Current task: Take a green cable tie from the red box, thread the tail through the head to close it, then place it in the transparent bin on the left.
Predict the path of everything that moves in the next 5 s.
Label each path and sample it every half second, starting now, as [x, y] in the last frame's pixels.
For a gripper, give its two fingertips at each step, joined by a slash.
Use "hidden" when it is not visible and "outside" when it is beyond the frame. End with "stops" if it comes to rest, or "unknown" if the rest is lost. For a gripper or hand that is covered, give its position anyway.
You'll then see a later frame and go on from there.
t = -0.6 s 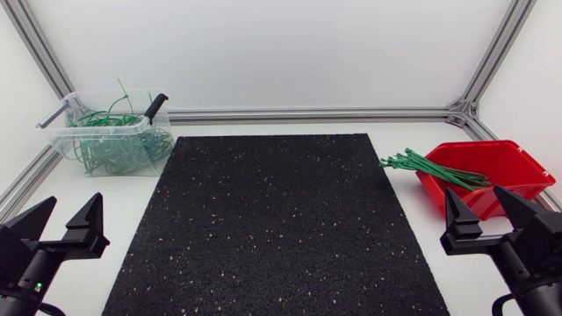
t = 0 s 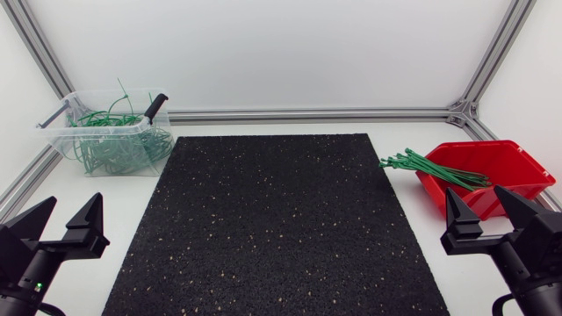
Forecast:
robot's right gripper: [443, 190]/[496, 187] [460, 172]/[518, 169] [477, 118]/[538, 118] [452, 91]/[499, 91] [435, 108]/[470, 100] [421, 154]/[432, 124] [414, 170]/[412, 137] [401, 173]/[399, 154] [396, 178]/[394, 164] [393, 178]/[392, 170] [394, 173]/[394, 170]

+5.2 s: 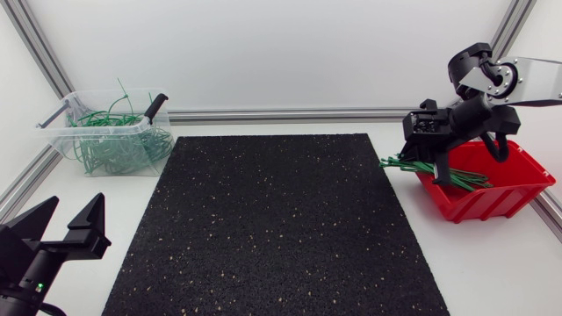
green cable tie: [438, 171] [438, 164] [450, 147] [453, 128] [384, 149] [341, 169] [313, 188] [298, 205] [285, 222] [273, 240] [262, 257]
robot's left gripper: [59, 198]/[108, 195] [59, 198]/[108, 195] [59, 198]/[108, 195] [59, 198]/[108, 195] [61, 198]/[109, 195] [62, 198]/[111, 196] [65, 198]/[114, 197] [65, 199]/[113, 197] [65, 199]/[113, 197] [66, 199]/[114, 197] [77, 197]/[122, 198]
robot's right gripper: [399, 162]/[399, 160] [410, 137]/[410, 134] [444, 101]/[445, 98] [471, 51]/[472, 48] [372, 65]/[374, 64] [319, 89]/[321, 87] [287, 119]/[289, 118] [269, 103]/[272, 103] [281, 149]/[284, 149] [265, 174]/[268, 174] [241, 201]/[244, 201]

